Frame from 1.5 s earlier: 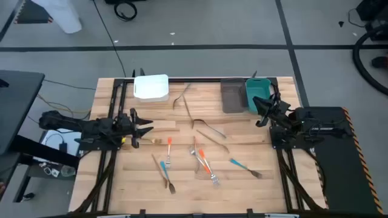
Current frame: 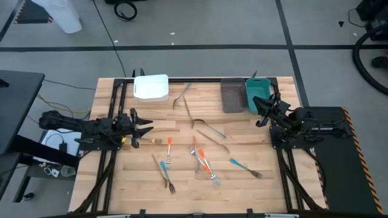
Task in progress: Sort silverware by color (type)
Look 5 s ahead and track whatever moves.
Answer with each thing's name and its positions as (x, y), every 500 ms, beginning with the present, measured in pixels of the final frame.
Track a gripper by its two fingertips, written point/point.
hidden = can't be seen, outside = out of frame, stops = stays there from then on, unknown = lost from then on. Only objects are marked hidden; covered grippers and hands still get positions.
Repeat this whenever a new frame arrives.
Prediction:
robot's left gripper: (153, 122)/(154, 127) (153, 122)/(154, 127) (153, 122)/(153, 126) (153, 123)/(152, 128) (146, 117)/(145, 122) (147, 104)/(149, 108) (154, 99)/(157, 104) (160, 95)/(163, 100) (160, 95)/(163, 99) (158, 92)/(161, 96) (158, 92)/(161, 96)
robot's right gripper: (253, 98)/(254, 96) (253, 98)/(254, 96) (253, 98)/(254, 96) (254, 98)/(254, 97) (246, 105)/(246, 103) (232, 107)/(233, 106) (220, 110)/(220, 109) (213, 115)/(214, 114) (210, 123)/(210, 122) (209, 129)/(210, 125) (207, 128)/(208, 125)

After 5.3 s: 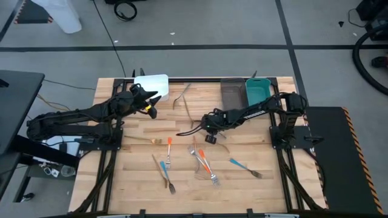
metal fork with pale blue handle: (210, 127) (210, 126) (210, 120) (212, 111) hidden hidden hidden hidden hidden (232, 96) (232, 96)
robot's right gripper: (208, 128)/(209, 127) (210, 126)/(210, 126) (209, 120)/(209, 120) (210, 111)/(210, 111) (219, 96)/(220, 96) (227, 92)/(227, 92) (231, 90)/(231, 90) (233, 90)/(233, 90) (235, 91)/(235, 91) (234, 93)/(236, 91) (228, 96)/(231, 93)

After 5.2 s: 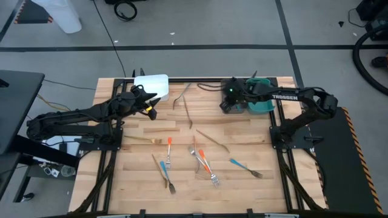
robot's left gripper: (157, 94)/(161, 98) (157, 94)/(161, 98) (158, 94)/(161, 97) (158, 93)/(161, 97) (158, 92)/(161, 96) (161, 98)/(164, 102) (169, 104)/(172, 107) (170, 105)/(174, 108) (171, 104)/(175, 106) (172, 105)/(176, 107) (173, 107)/(174, 107)
robot's right gripper: (224, 101)/(227, 98) (217, 115)/(219, 112) (217, 128)/(218, 124) (209, 119)/(210, 116) (197, 111)/(197, 108) (194, 104)/(194, 101) (200, 95)/(201, 92) (199, 94)/(200, 90) (197, 95)/(198, 92) (196, 98)/(196, 95) (198, 100)/(198, 97)

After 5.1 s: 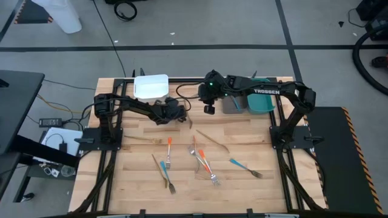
plain silver fork: hidden hidden hidden hidden (203, 102) (204, 102) (206, 100) (211, 97) (212, 96) (213, 95) (216, 93)
robot's left gripper: (173, 107)/(173, 107) (178, 106)/(178, 106) (187, 104)/(187, 104) (190, 103)/(190, 103) (192, 102)/(192, 102) (192, 102)/(193, 103) (188, 100)/(190, 105) (181, 95)/(184, 100) (179, 91)/(182, 96) (182, 97)/(184, 102) (177, 94)/(180, 99)
robot's right gripper: (199, 101)/(199, 98) (203, 106)/(203, 103) (202, 107)/(202, 102) (206, 106)/(206, 101) (208, 103)/(208, 101) (209, 103)/(209, 102) (212, 101)/(212, 101) (215, 99)/(215, 98) (217, 97)/(217, 97) stops

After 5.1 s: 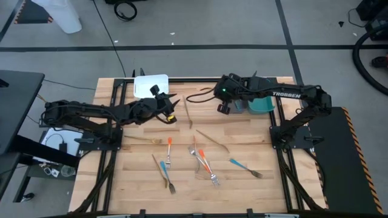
plain silver fork: (216, 93) hidden hidden hidden hidden hidden hidden hidden (219, 88) (212, 99) (213, 98)
robot's left gripper: (177, 94)/(180, 99) (177, 94)/(180, 100) (177, 95)/(180, 100) (176, 95)/(179, 100) (176, 95)/(179, 100) (176, 95)/(179, 100) (176, 96)/(179, 101) (184, 100)/(186, 106) (197, 99)/(198, 104) (207, 100)/(208, 105) (207, 99)/(209, 104)
robot's right gripper: (220, 95)/(220, 95) (224, 90)/(225, 90) (226, 87)/(226, 87) (228, 87)/(228, 87) (229, 90)/(229, 90) (231, 91)/(231, 91) (231, 90)/(232, 89) (228, 89)/(228, 89) (218, 94)/(218, 94) (212, 104)/(212, 103) (213, 102)/(213, 102)

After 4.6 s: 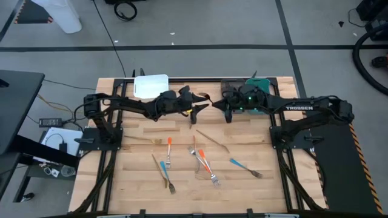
plain silver fork: (211, 101) (213, 97) (221, 87) (226, 86) (228, 88) (230, 90) (231, 91) (232, 92) stops
robot's left gripper: (208, 100)/(209, 105) (207, 99)/(208, 104) (208, 101)/(209, 106) (208, 105)/(208, 110) (204, 106)/(205, 111) (204, 106)/(204, 111) (203, 107)/(204, 112) (203, 107)/(204, 113) (197, 113)/(198, 118) (190, 117)/(191, 122) (192, 119)/(193, 123)
robot's right gripper: (212, 105)/(212, 105) (215, 100)/(215, 100) (223, 93)/(223, 93) (228, 90)/(228, 90) (231, 90)/(231, 90) (231, 95)/(232, 95) (232, 95)/(234, 94) (230, 93)/(232, 91) (225, 96)/(228, 94) (220, 106)/(221, 103) (219, 117)/(221, 114)

